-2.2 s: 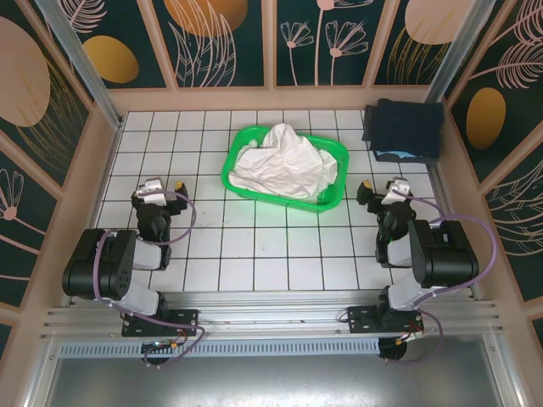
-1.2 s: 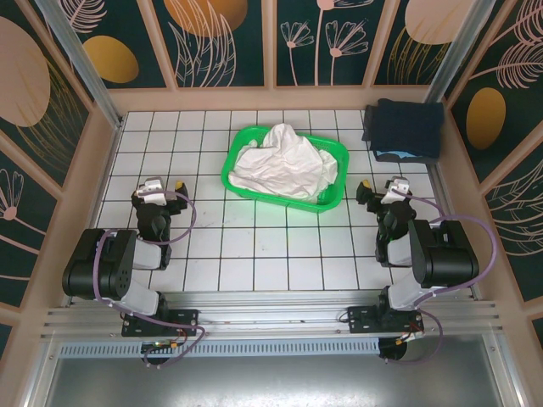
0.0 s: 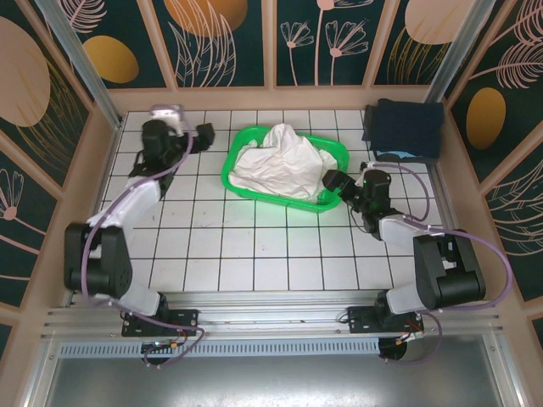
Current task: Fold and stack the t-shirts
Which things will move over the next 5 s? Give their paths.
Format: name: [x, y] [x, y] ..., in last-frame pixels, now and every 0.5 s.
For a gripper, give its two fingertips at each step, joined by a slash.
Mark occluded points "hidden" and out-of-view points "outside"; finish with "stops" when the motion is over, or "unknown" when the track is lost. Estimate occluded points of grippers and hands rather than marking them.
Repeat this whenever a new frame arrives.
green plastic basket: [285, 169] [278, 163] [271, 158] [271, 152] [271, 150] [257, 150] [203, 145] [154, 142] [145, 145] stops
white t-shirt with black print: [283, 165] [276, 160] [269, 155] [268, 149] [268, 148] [253, 147] [199, 144] [150, 142] [141, 145] stops
robot's left gripper: [181, 127]/[208, 125] [215, 152]/[236, 153] [231, 156]/[255, 172] [268, 161]/[279, 177] [274, 169]/[284, 186] [277, 175]/[278, 178] [212, 147]/[215, 149] [191, 145]/[194, 146] [179, 147]/[183, 148] [157, 140]/[185, 138] [123, 159]/[145, 149]
robot's right gripper: [328, 175]/[346, 187] [322, 167]/[331, 172] [311, 144]/[332, 151] [349, 165]/[371, 178] [355, 172]/[377, 185] [359, 172]/[381, 185] [361, 173]/[381, 185] [361, 174]/[381, 186] [364, 171]/[384, 183] [365, 169]/[386, 181] [361, 172]/[383, 184]

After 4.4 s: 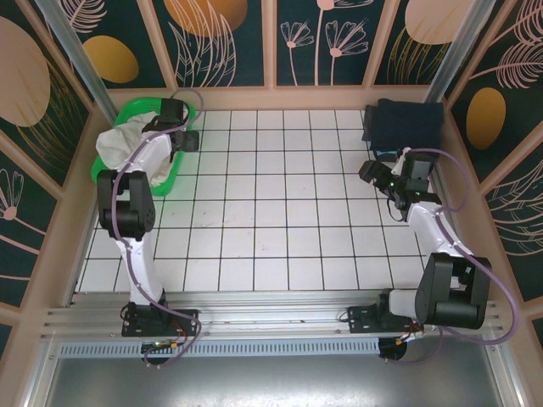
white t-shirt with black print: [139, 147] [139, 149] [139, 151] [143, 142] [207, 97] [298, 167] [301, 222] [300, 221] [298, 215] [290, 193] [288, 187]
robot's left gripper: [169, 141]/[190, 142] [119, 158]/[145, 147] [139, 150]/[139, 150] [131, 97]/[131, 97] outside [217, 96]/[237, 92] [249, 180]/[274, 186] [280, 227]/[282, 228] [240, 173]/[241, 173] [197, 131]/[209, 130] [224, 189]/[237, 189]
robot's right gripper: [365, 169]/[386, 181] [361, 171]/[383, 183] [360, 174]/[382, 185] [358, 174]/[379, 185] [352, 166]/[371, 175] [353, 165]/[372, 174] [336, 203]/[357, 213] [333, 202]/[344, 207] [354, 165]/[354, 165] [346, 127]/[358, 131] [355, 197]/[375, 207]

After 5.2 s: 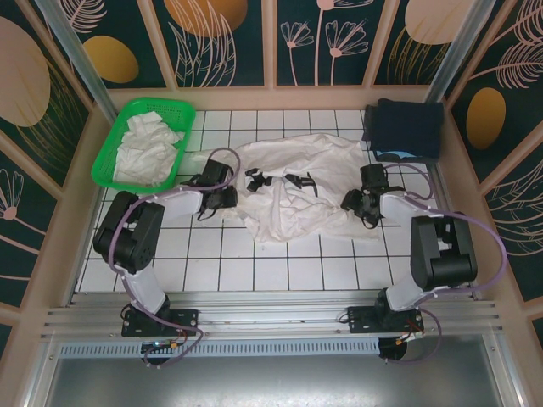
green plastic basket: [143, 146] [143, 146] [138, 144] [132, 142] [126, 140] stops
plain white crumpled t-shirt: [147, 151] [147, 151] [141, 149] [135, 147] [130, 145] stops
robot's left gripper: [227, 199]/[232, 198] [205, 182]/[212, 181] [186, 142]/[202, 143] [171, 142]/[178, 144] [178, 139]/[189, 141] [247, 205]/[258, 208] [209, 205]/[218, 205] [246, 184]/[258, 186] [214, 216]/[227, 217] [196, 186]/[209, 185] [232, 162]/[243, 162]
robot's right gripper: [348, 205]/[365, 214] [354, 201]/[369, 211] [350, 198]/[365, 209] [350, 196]/[365, 206] [353, 196]/[369, 207] [360, 209]/[374, 219] [367, 206]/[378, 216] [343, 201]/[355, 210] [365, 197]/[377, 208] [323, 192]/[337, 199] [294, 209]/[308, 212]

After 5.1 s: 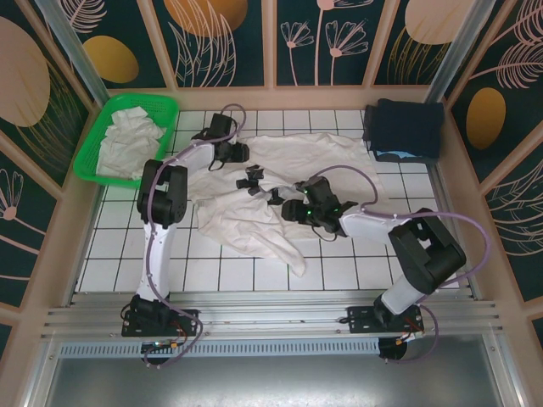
white t-shirt with black print: [286, 192] [277, 192] [277, 192] [277, 192] [271, 191] stops
robot's left gripper: [234, 156]/[244, 156] [241, 135]/[250, 134] [227, 141]/[239, 140] [209, 200]/[221, 198] [191, 200]/[203, 198] [189, 193]/[200, 191] [187, 198]/[197, 197] [186, 198]/[196, 196] [201, 218]/[213, 216] [189, 229]/[197, 227] [207, 207]/[220, 207]
robot's right gripper: [286, 211]/[300, 213] [240, 234]/[255, 232] [260, 209]/[276, 210] [317, 187]/[331, 192] [332, 167]/[347, 173] [332, 152]/[341, 155] [344, 131]/[344, 131] [359, 126]/[372, 128] [335, 152]/[340, 154] [358, 125]/[363, 127] [347, 166]/[361, 171]

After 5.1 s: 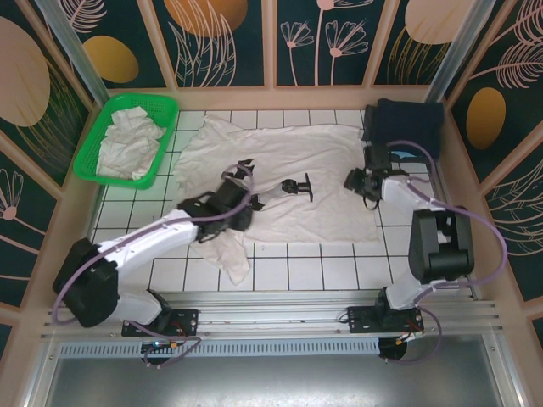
robot's left gripper: [232, 212]/[246, 215] [241, 257]/[256, 265] [228, 249]/[228, 249] [240, 248]/[251, 252] [234, 255]/[235, 256] [226, 238]/[232, 239] [203, 237]/[220, 236] [188, 224]/[199, 221] [190, 201]/[198, 199] [252, 232]/[261, 236] [240, 265]/[252, 271]
robot's right gripper: [351, 183]/[365, 189] [359, 210]/[373, 218] [363, 205]/[377, 213] [365, 205]/[378, 213] [367, 205]/[381, 213] [368, 206]/[382, 215] [347, 204]/[361, 211] [355, 203]/[369, 211] [286, 215]/[301, 214] [342, 204]/[357, 211] [383, 216]/[398, 229]

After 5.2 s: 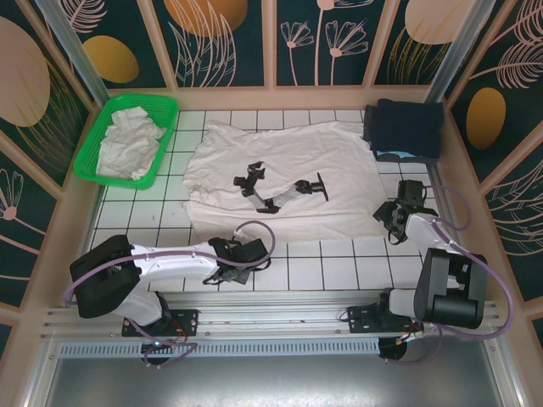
robot's left gripper: [229, 263]/[240, 267] [221, 249]/[225, 250] [238, 250]/[249, 255] [247, 241]/[247, 241] [226, 234]/[238, 238] [242, 247]/[254, 252] [235, 261]/[247, 265] [229, 252]/[229, 252] [219, 232]/[219, 232] [206, 214]/[206, 214] [201, 206]/[201, 206]
robot's right gripper: [382, 216]/[396, 229] [378, 219]/[392, 232] [377, 218]/[391, 231] [378, 216]/[392, 229] [376, 215]/[391, 228] [376, 214]/[390, 227] [375, 214]/[389, 227] [374, 218]/[389, 233] [383, 228]/[393, 241] [391, 229]/[391, 229] [395, 217]/[395, 217]

